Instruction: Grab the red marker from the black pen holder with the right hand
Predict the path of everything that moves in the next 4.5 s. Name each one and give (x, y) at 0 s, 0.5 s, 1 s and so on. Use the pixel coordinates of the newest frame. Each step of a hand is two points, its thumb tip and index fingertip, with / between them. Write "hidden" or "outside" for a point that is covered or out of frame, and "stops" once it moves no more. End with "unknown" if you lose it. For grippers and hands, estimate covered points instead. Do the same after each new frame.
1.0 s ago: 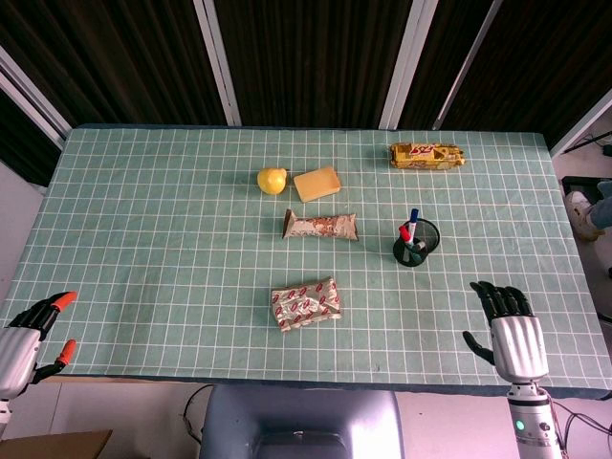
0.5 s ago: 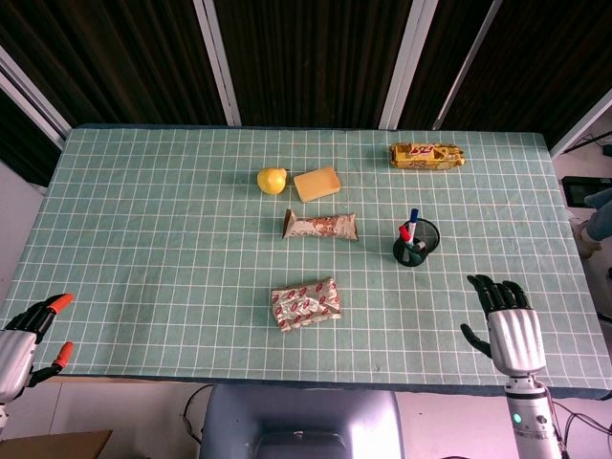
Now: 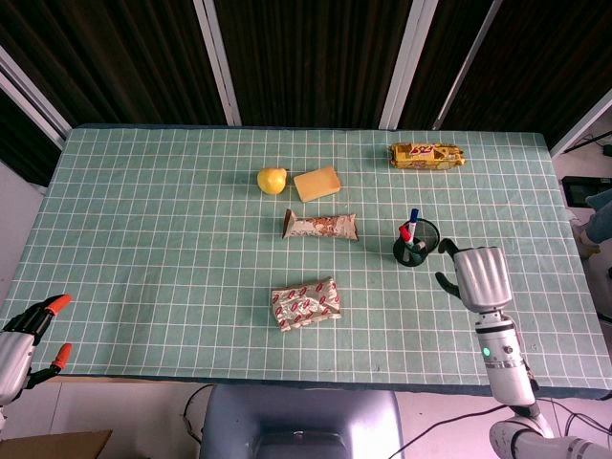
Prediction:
right robot hand: (438, 273)/(441, 250) (423, 256)/(427, 239) (420, 251)/(423, 238) (418, 250)/(418, 239) (413, 248)/(415, 240) (413, 247)/(414, 239) (410, 244)/(411, 236) (399, 257)/(401, 249) (404, 292)/(401, 285) (411, 292)/(412, 278)

